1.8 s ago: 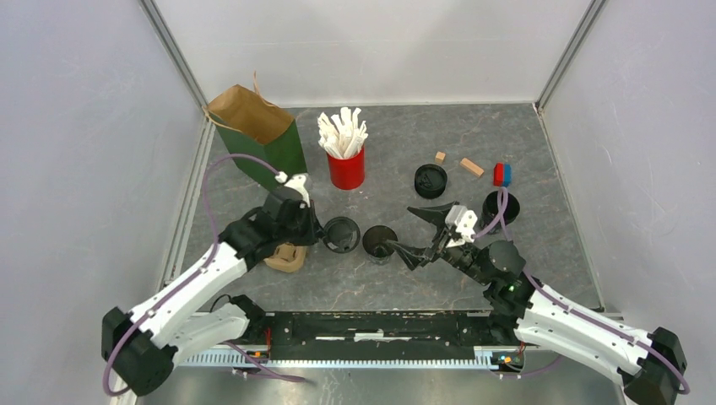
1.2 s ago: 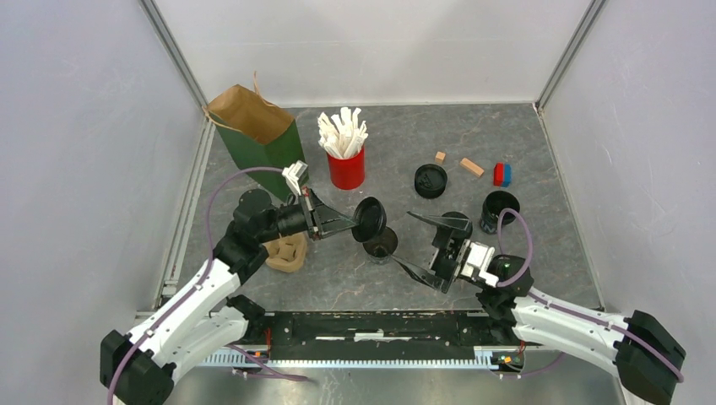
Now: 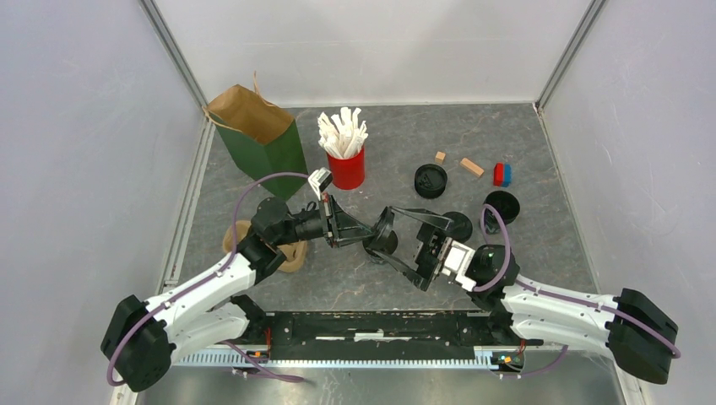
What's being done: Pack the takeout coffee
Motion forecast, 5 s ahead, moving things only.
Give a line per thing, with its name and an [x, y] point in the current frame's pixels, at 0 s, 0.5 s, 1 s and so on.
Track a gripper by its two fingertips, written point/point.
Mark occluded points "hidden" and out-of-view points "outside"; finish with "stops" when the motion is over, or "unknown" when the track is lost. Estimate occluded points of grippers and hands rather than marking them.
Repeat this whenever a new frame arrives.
robot's left gripper: [377, 232]/[377, 232] [371, 233]/[375, 225] [298, 198]/[326, 194] [304, 218]/[328, 214] [319, 230]/[337, 228] [324, 233]/[341, 231] [324, 233]/[341, 231] [326, 236]/[343, 234] [333, 242]/[348, 241] [351, 239]/[364, 240] [355, 238]/[368, 239]
robot's right gripper: [372, 247]/[389, 209] [375, 240]/[393, 205] [365, 220]/[386, 192] [366, 239]/[384, 212] [374, 247]/[389, 220] [373, 249]/[388, 222] [373, 250]/[388, 223] [374, 250]/[388, 224] [377, 244]/[394, 220] [386, 239]/[402, 225] [387, 239]/[401, 228]

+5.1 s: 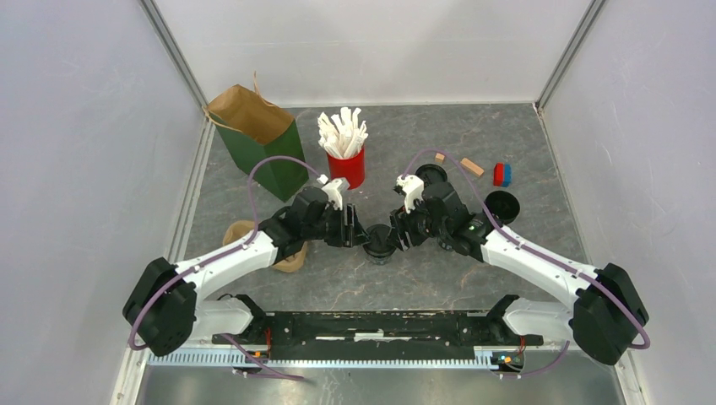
robot's right gripper: [387, 239]/[400, 228] [387, 241]/[398, 231] [388, 246]/[399, 237] [387, 244]/[396, 235] [384, 237]/[393, 229] [383, 238]/[394, 228] [384, 239]/[395, 230] [383, 233]/[394, 223] [383, 230]/[391, 221] [384, 226]/[389, 220] [384, 224]/[388, 219]

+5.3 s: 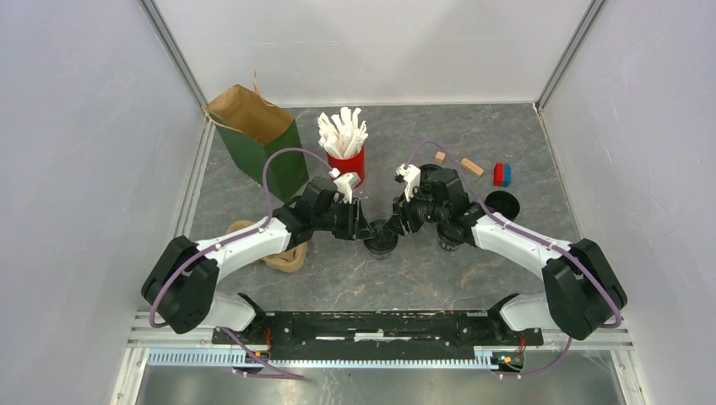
black cup lid: [380, 236] [384, 241] [387, 245] [389, 245] [389, 244] [390, 244] [391, 245] [392, 245] [393, 244] stops
black coffee cup: [380, 241] [384, 245] [387, 248] [389, 248] [389, 248] [390, 248] [391, 248] stops
robot's left gripper: [368, 234]/[374, 235] [374, 238]/[379, 241] [375, 238]/[380, 241] [376, 237]/[382, 241] [378, 236]/[383, 240] [378, 236]/[383, 240] [379, 235]/[386, 241] [369, 228]/[387, 237] [367, 245]/[387, 245] [376, 249]/[392, 246] [378, 240]/[390, 240]
robot's right gripper: [384, 226]/[391, 218] [389, 231]/[398, 222] [393, 236]/[400, 227] [397, 234]/[400, 230] [400, 236]/[403, 232] [403, 224]/[410, 218] [400, 237]/[405, 231] stops

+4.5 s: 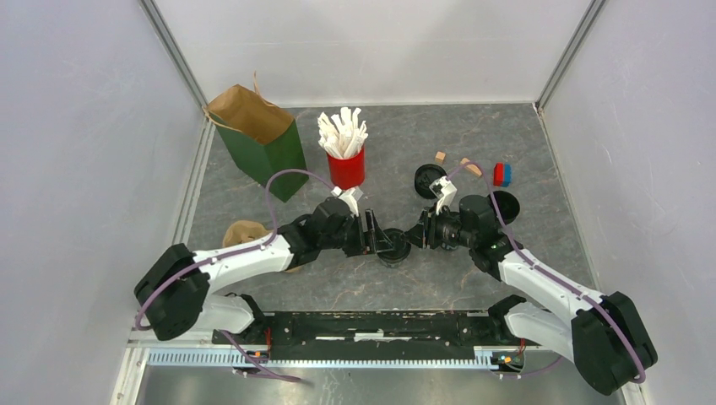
robot's left gripper: [375, 249]/[393, 246] [378, 240]/[390, 240] [377, 236]/[389, 238] [379, 235]/[390, 238] [379, 234]/[390, 237] [381, 234]/[391, 237] [383, 233]/[392, 239] [385, 234]/[393, 240] [382, 232]/[394, 240] [374, 218]/[391, 225] [365, 239]/[375, 240]
robot's right gripper: [401, 235]/[407, 232] [401, 237]/[410, 232] [405, 224]/[413, 218] [403, 230]/[408, 226] [406, 229]/[411, 226] [407, 231]/[412, 227] [403, 223]/[411, 216] [401, 227]/[405, 223] [402, 228]/[408, 222] [409, 222]/[417, 216] [397, 230]/[400, 227]

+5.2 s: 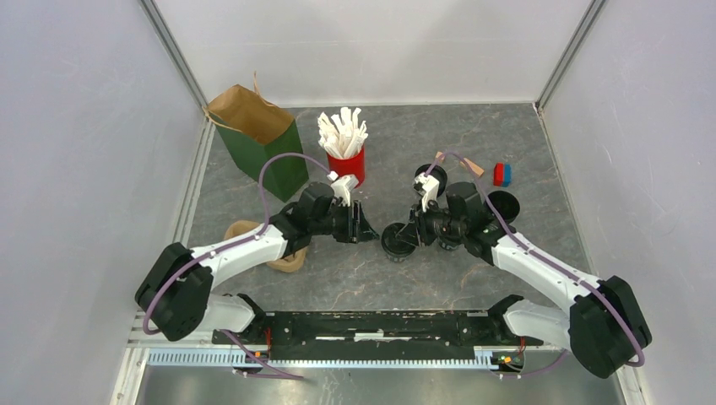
robot's left gripper: [369, 235]/[378, 236] [375, 238]/[382, 238] [377, 239]/[383, 239] [360, 231]/[376, 231] [275, 209]/[307, 201] [232, 244]/[251, 223] [209, 199]/[226, 173] [214, 152]/[236, 130] [222, 148]/[241, 130] [231, 139]/[231, 139] [220, 123]/[220, 123]
robot's right gripper: [397, 235]/[400, 232] [395, 235]/[399, 232] [398, 236]/[401, 232] [395, 235]/[405, 226] [399, 228]/[419, 209] [401, 228]/[421, 208] stops

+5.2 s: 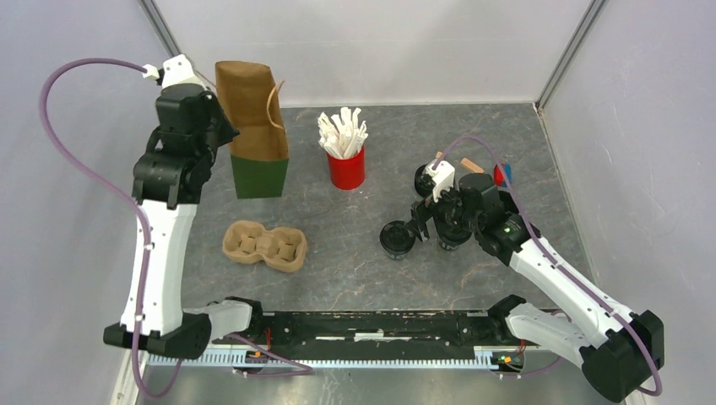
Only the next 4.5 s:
green paper bag: [253, 130] [295, 158] [309, 181] [321, 191] [334, 201] [339, 211] stops
robot's left gripper: [224, 119]/[224, 119] [275, 143]/[275, 143] [273, 167]/[273, 167] [291, 176]/[291, 176] [305, 178]/[305, 178] [303, 186]/[315, 182] [261, 163]/[290, 152] [236, 195]/[256, 176] [251, 242]/[261, 227] [257, 244]/[264, 231]
robot's right gripper: [406, 224]/[428, 203] [414, 214]/[440, 195] [415, 213]/[442, 195] stops

